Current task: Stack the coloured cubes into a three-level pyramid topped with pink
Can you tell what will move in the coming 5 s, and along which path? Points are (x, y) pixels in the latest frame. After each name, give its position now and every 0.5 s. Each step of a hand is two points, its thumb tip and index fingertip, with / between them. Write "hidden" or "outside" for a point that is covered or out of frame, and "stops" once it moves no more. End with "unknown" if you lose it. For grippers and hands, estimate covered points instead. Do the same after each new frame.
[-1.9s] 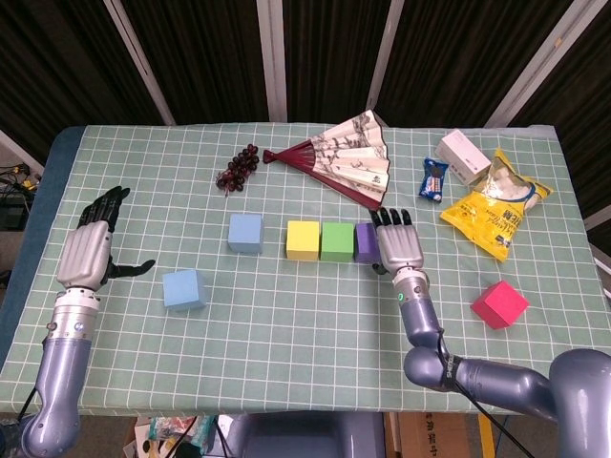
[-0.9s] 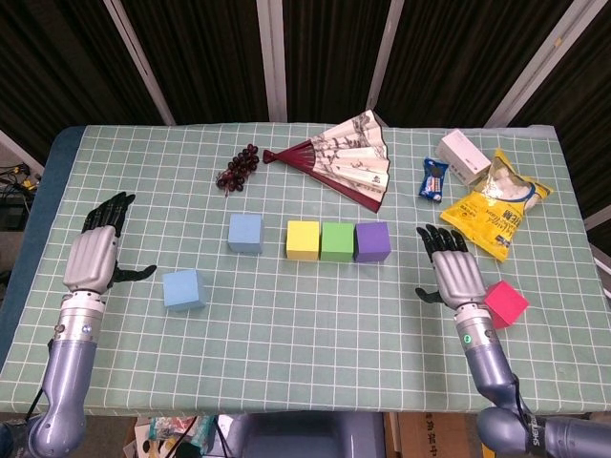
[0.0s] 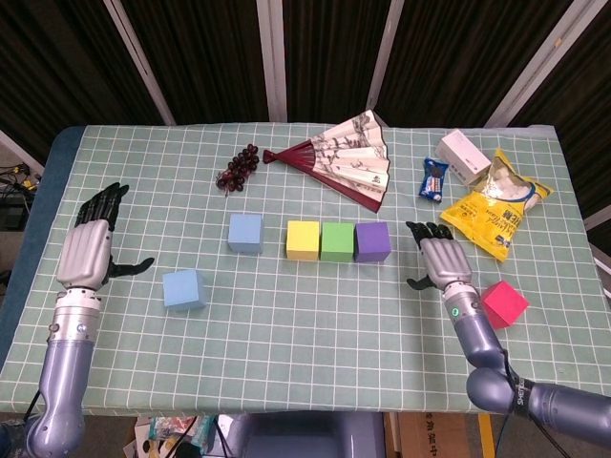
left robot hand: (154, 259)/(128, 186) (147, 253)/(117, 180) (147, 254)/(118, 181) (148, 255)/(119, 182) (149, 256)/(121, 183) (149, 256)/(122, 184) (149, 257)/(122, 184) (152, 260)/(127, 188) (157, 264)/(137, 192) (166, 265)/(153, 194) (186, 257)/(183, 189)
right robot hand: (408, 280)/(407, 222) (397, 283)/(396, 227) (389, 287)/(390, 232) (385, 290)/(385, 234) (381, 292)/(381, 236) (382, 291)/(381, 236) (391, 289)/(390, 232) (441, 292)/(445, 230) (481, 306)/(488, 241) (488, 311)/(498, 244) (485, 311)/(496, 244)

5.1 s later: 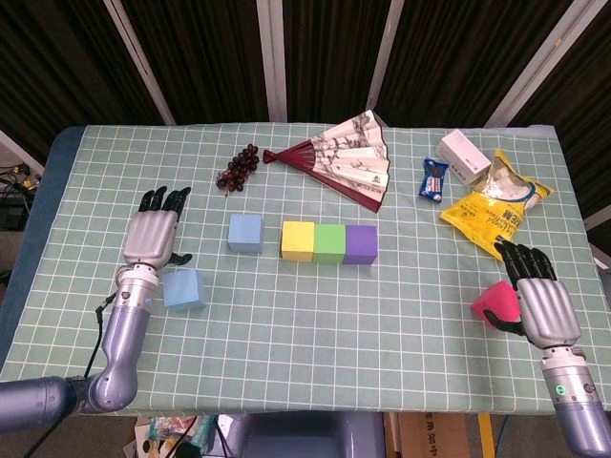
light blue cube: (245, 233) (245, 233) (245, 233) (245, 233) (246, 232) (249, 227) (266, 219) (315, 219) (335, 225) (344, 229) (349, 232)
left robot hand: (191, 256)/(190, 188) (211, 252)/(212, 187) (216, 253)/(218, 190) (234, 250)/(238, 192) (245, 248)/(252, 192) (248, 243)/(256, 183) (264, 235)/(275, 171) (312, 233)/(326, 170) (332, 239)/(347, 177) (341, 243)/(357, 183) (346, 247)/(364, 187)

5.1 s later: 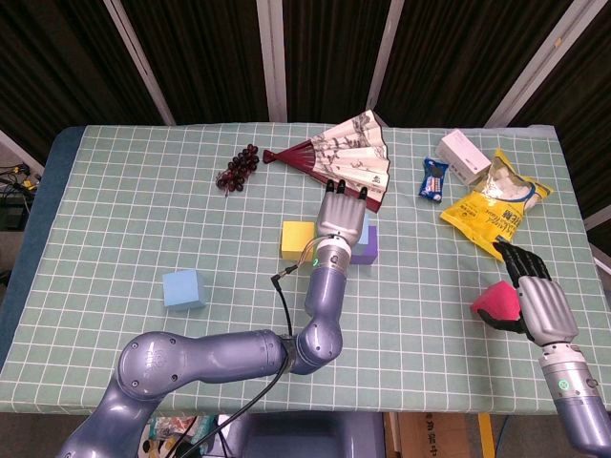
left robot hand: (347, 247)/(365, 188) (348, 248)/(366, 189) (349, 247)/(366, 188) (349, 248)/(367, 188) (349, 248)/(367, 188) (350, 249)/(368, 190) (348, 249)/(366, 190) (347, 251)/(368, 191) (340, 250)/(363, 187) (294, 252)/(310, 183) (239, 253)/(251, 183)

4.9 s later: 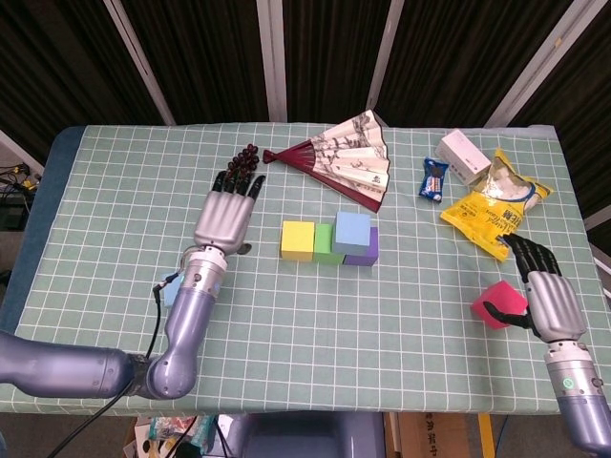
light blue cube: (183, 290) (183, 290) (183, 290) (183, 290) (184, 289) (202, 273) (238, 242) (275, 219) (299, 220) (311, 225) (313, 227)
left robot hand: (250, 246)/(264, 177) (209, 271)/(218, 203) (177, 293)/(182, 226) (174, 309)/(178, 245) (181, 309)/(183, 248) (199, 291)/(206, 229) (234, 259)/(248, 196) (269, 236)/(286, 174) (294, 236)/(310, 176) (306, 240)/(324, 182) (308, 241)/(327, 184)

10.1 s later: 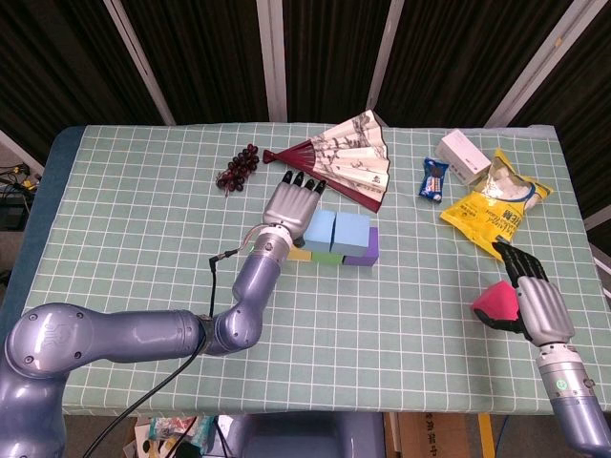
pink cube: (499, 304) (499, 304) (499, 304) (499, 304) (503, 304) (509, 301) (513, 301) (511, 300) (494, 281) (452, 217) (371, 209)
left robot hand: (304, 242)/(324, 181) (271, 250)/(284, 180) (209, 280)/(215, 208) (171, 296)/(170, 223) (162, 297)/(158, 224) (163, 299)/(158, 225) (166, 300)/(161, 226) (167, 299)/(161, 225) (164, 298)/(158, 223) (164, 300)/(160, 225) (169, 305)/(167, 231)
right robot hand: (475, 309)/(493, 243) (477, 311)/(493, 245) (476, 317)/(489, 252) (472, 329)/(481, 267) (475, 326)/(487, 269) (501, 312)/(519, 257) (507, 313)/(526, 258) (505, 312)/(524, 257) (490, 296)/(508, 238) (449, 236)/(459, 162) (368, 229)/(367, 155)

